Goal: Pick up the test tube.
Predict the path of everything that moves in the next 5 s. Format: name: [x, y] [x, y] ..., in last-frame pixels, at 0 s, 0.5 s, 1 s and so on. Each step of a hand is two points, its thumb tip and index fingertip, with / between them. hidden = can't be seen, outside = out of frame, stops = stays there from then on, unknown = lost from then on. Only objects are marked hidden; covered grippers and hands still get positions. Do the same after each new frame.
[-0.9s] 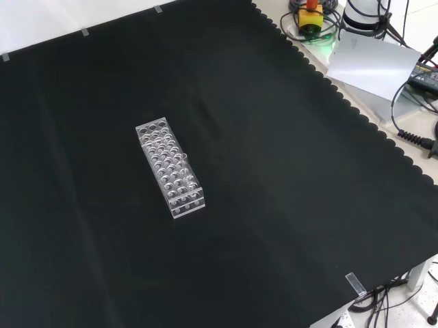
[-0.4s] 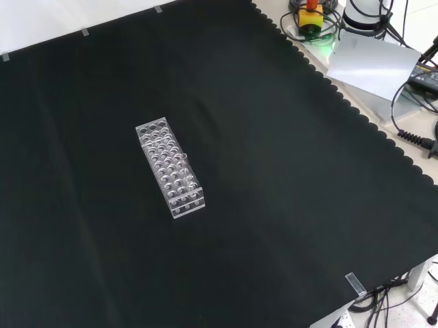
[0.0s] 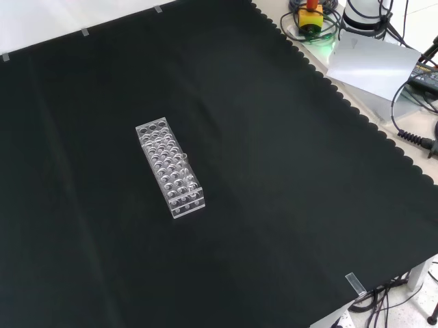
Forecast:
white five-fingered robot hand: outside outside [201, 23]/[148, 15] [193, 64]/[140, 63] [190, 100]/[140, 104] [190, 128]/[148, 135] [194, 144]/[158, 153] [203, 154]/[167, 165] [207, 163]/[175, 174] [202, 168]/[177, 175] [195, 173]/[177, 176]

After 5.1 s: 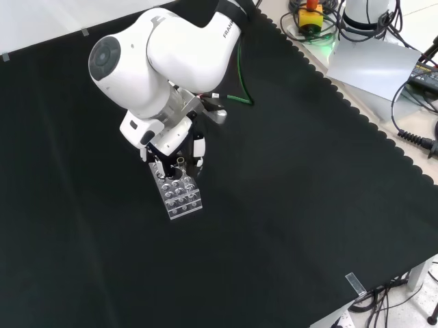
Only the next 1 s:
clear glass test tube: [185, 178] [183, 176] [181, 165]
white five-fingered robot hand: [193, 174]/[177, 176] [191, 172]/[175, 174] [188, 162]/[172, 164]

